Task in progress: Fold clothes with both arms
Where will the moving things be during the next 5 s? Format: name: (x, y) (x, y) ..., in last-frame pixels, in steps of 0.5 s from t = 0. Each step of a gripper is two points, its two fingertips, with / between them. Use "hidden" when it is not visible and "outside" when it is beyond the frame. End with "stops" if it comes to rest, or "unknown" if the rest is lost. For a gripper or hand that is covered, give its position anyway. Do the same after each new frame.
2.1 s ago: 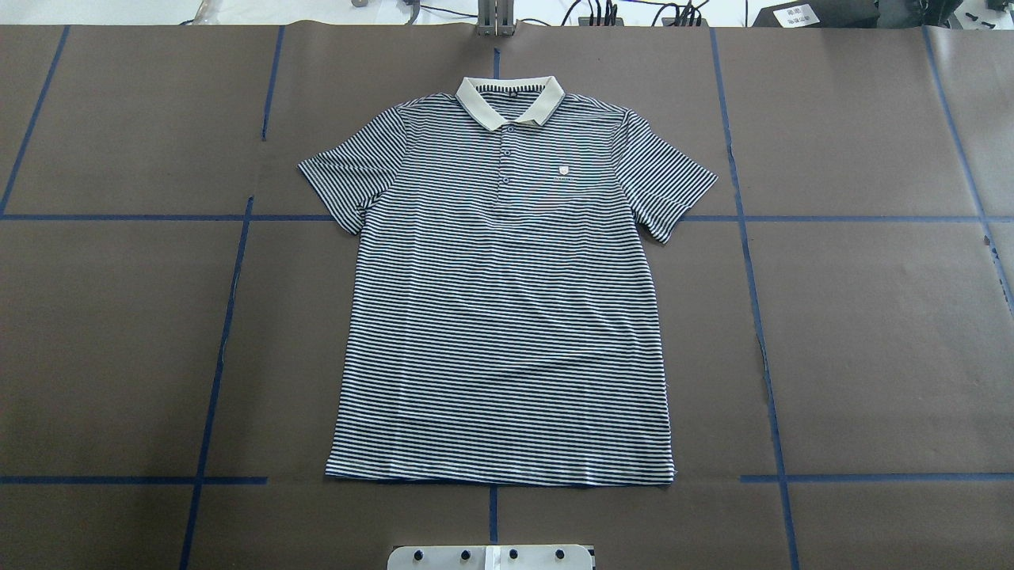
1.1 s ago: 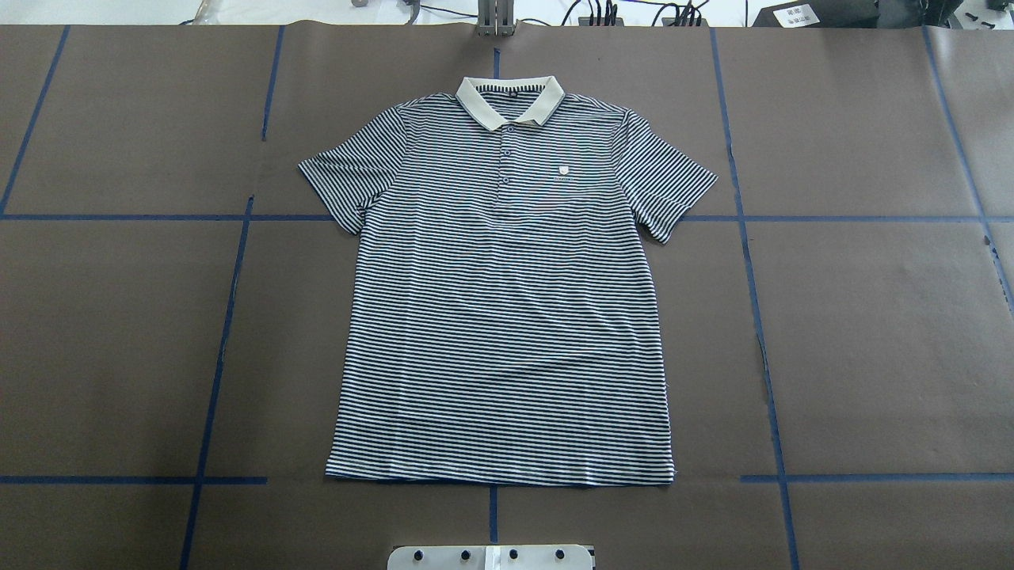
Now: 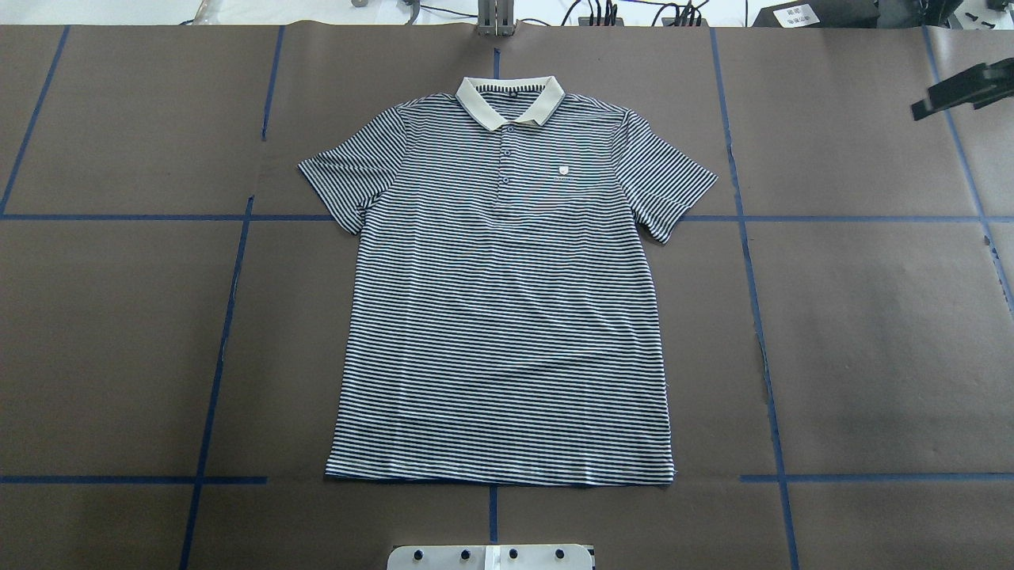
robot's right gripper: (891, 112)/(946, 103) (731, 127)/(780, 129) (692, 152)/(728, 152) (685, 171)/(718, 171) (690, 177)/(721, 176) (692, 180)/(718, 179) (695, 182)/(714, 182) (691, 174)/(692, 174) (636, 159)/(638, 159) (567, 165)/(569, 165) (537, 155)/(571, 161)

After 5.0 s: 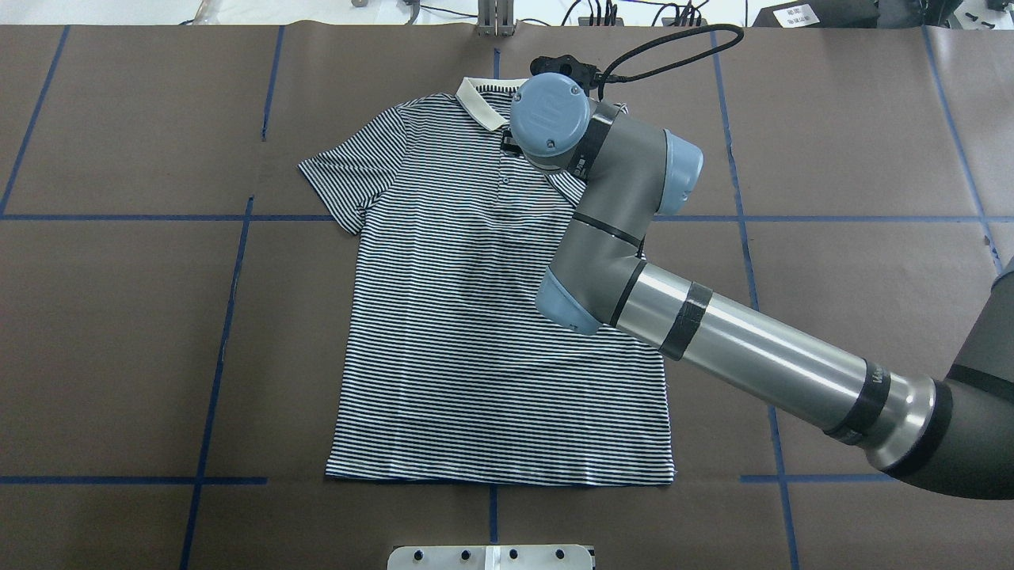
robot's left gripper: outside outside (34, 81)/(84, 98) (224, 133)/(258, 133) (278, 146)/(308, 145) (293, 155)/(321, 154) (300, 165)/(324, 165) (308, 167)/(316, 167) (318, 163)/(319, 163) (339, 148)/(341, 148) (384, 143)/(385, 143)
robot's right gripper: (537, 155)/(570, 161) (609, 94)/(670, 96) (804, 74)/(861, 64) (881, 82)/(935, 70) (884, 84)/(938, 72) (886, 87)/(940, 75) (888, 89)/(942, 78) stops

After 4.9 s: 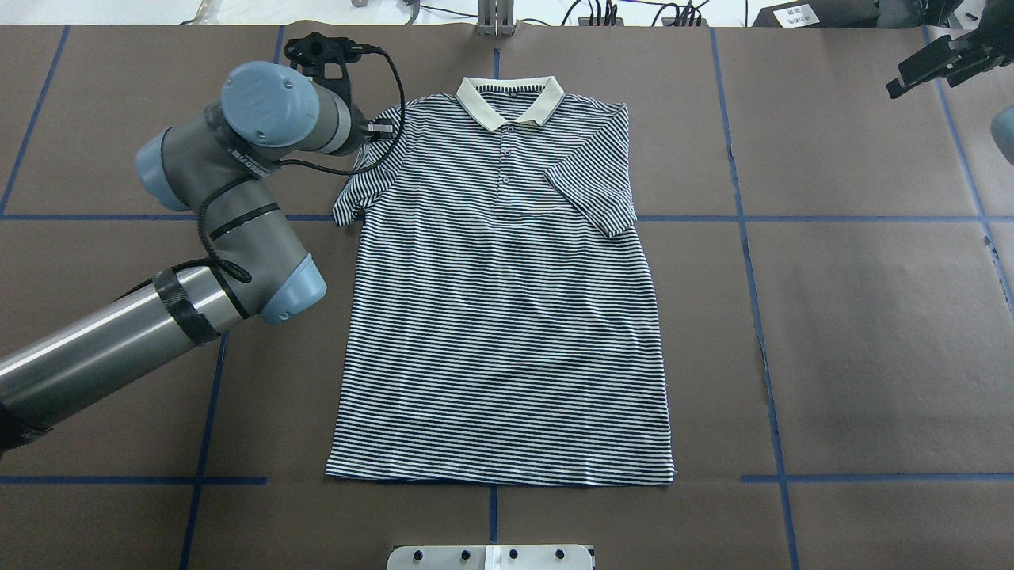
robot's left gripper: (367, 138)/(369, 138) (414, 155)/(415, 155) (424, 157)/(426, 157) (428, 158)/(471, 160) (393, 186)/(454, 192) (353, 254)/(415, 263) (324, 351)/(385, 359) (327, 429)/(367, 431) (324, 447)/(361, 448) (328, 454)/(355, 456) (328, 459)/(352, 460)
robot's right gripper: (890, 92)/(944, 81) (893, 97)/(948, 86) (893, 98)/(948, 87) (876, 97)/(932, 89) (772, 149)/(833, 152) (701, 295)/(766, 305) (673, 369)/(735, 379) (663, 387)/(726, 397) stops

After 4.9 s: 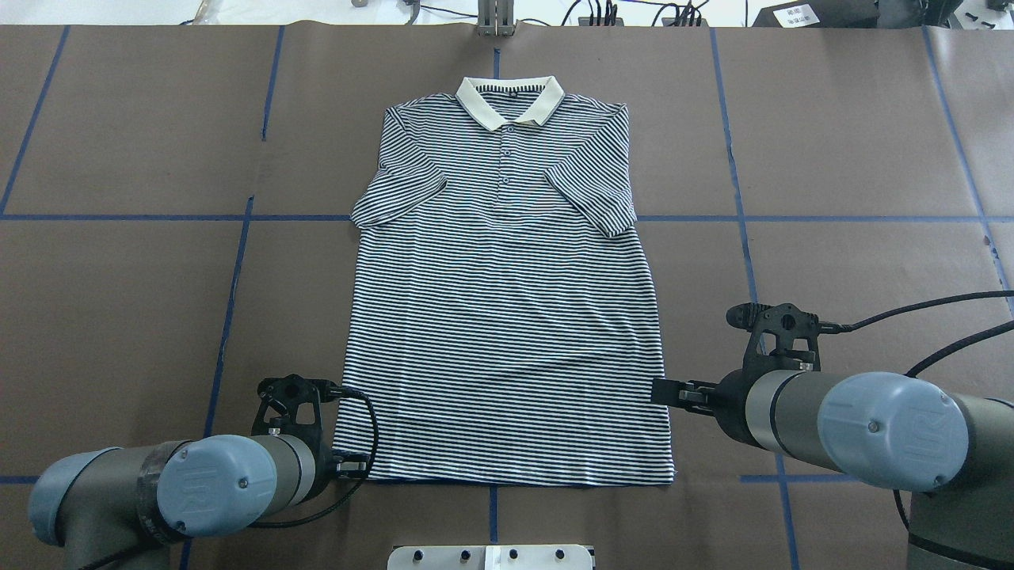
striped polo shirt: (502, 296) (502, 296) (502, 296) (502, 296) (502, 296) (502, 296) (502, 296) (502, 296) (505, 296) (516, 328) (521, 320)
robot's left gripper: (327, 457)/(353, 458) (339, 461)/(343, 462) (346, 462)/(347, 462) (352, 461)/(353, 461) (352, 448)/(353, 449) (351, 442)/(352, 442) (352, 444)/(353, 444) (352, 445)/(353, 445) (353, 453)/(354, 453) (339, 480)/(341, 480) (335, 395)/(337, 396)
robot's right gripper: (661, 391)/(724, 401) (661, 391)/(724, 401) (648, 404)/(701, 416) (643, 429)/(685, 438) (648, 440)/(688, 448) (649, 451)/(683, 458) (647, 467)/(676, 472) (659, 473)/(663, 474) (665, 465)/(666, 465) (724, 467)/(725, 467) (739, 396)/(740, 397)

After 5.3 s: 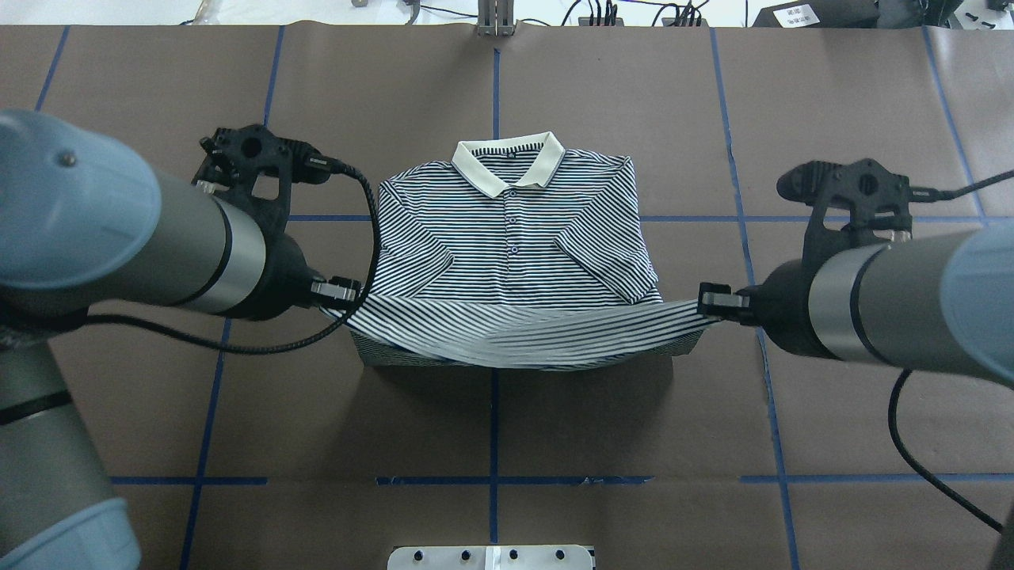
robot's left gripper: (330, 302)/(331, 302) (347, 191)/(348, 191) (363, 171)/(364, 171) (362, 175)/(363, 175) (360, 181)/(361, 181) (355, 181)/(364, 183) (315, 194)/(370, 207) (336, 304)/(388, 311) (365, 350)/(393, 352) (364, 344)/(390, 346) (360, 333)/(386, 334)
robot's right gripper: (720, 314)/(722, 314) (700, 189)/(701, 189) (653, 156)/(654, 157) (638, 159)/(639, 159) (647, 155)/(649, 155) (648, 158)/(654, 159) (626, 150)/(674, 153) (632, 151)/(689, 153) stops

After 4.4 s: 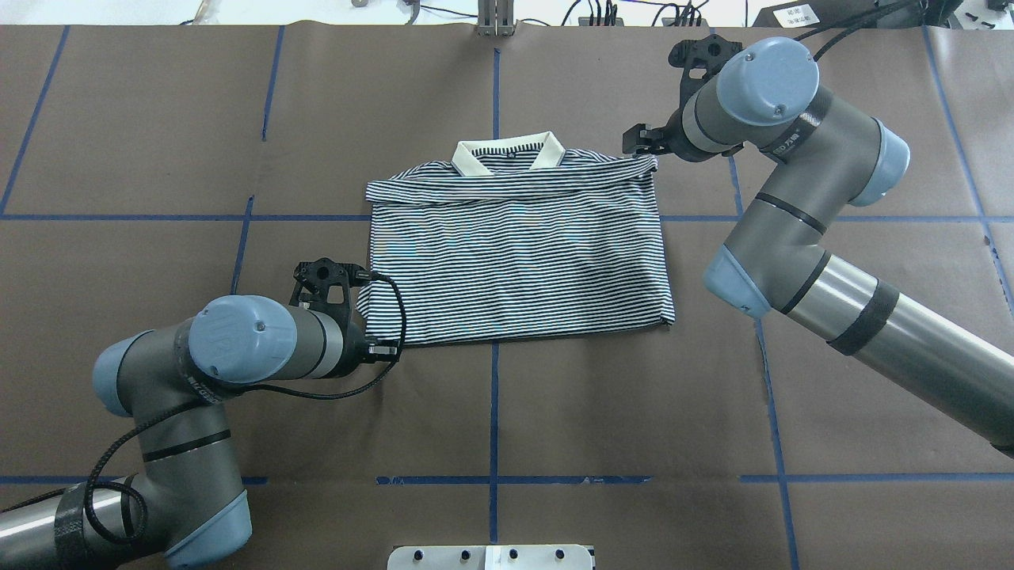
striped polo shirt: (515, 247) (515, 247) (515, 247) (509, 245) (498, 240) (438, 226) (394, 190) (385, 185) stops
robot's left gripper: (365, 346)/(391, 348) (360, 333)/(386, 334) (363, 335)/(385, 336) (376, 332)/(377, 332) (330, 270)/(330, 271) (275, 166)/(275, 167) (263, 89)/(265, 90) (236, 71)/(266, 84) (222, 69)/(273, 93) stops
robot's right gripper: (635, 153)/(692, 155) (635, 153)/(692, 155) (636, 154)/(693, 155) (636, 154)/(693, 155) (636, 153)/(693, 155) (636, 152)/(693, 155) (637, 153)/(695, 156) (588, 167)/(639, 180) (514, 159)/(547, 178) (482, 153)/(513, 172) (481, 154)/(511, 172)

